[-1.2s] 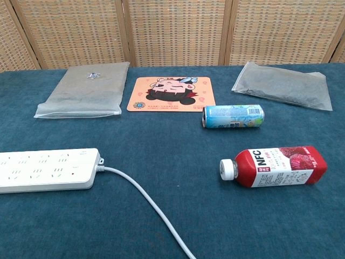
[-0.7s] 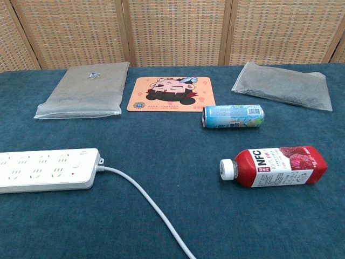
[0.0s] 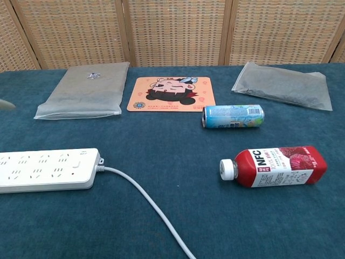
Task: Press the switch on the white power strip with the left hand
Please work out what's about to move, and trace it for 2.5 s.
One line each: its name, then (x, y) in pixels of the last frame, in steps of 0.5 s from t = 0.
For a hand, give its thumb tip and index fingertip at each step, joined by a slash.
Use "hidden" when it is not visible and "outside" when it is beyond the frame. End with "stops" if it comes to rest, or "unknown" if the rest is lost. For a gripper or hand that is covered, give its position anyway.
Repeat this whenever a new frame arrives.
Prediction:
left robot hand: (0, 116)/(15, 107) (18, 144)/(50, 151) (42, 152)/(70, 158) (50, 157)/(77, 163) (51, 156)/(78, 161) outside

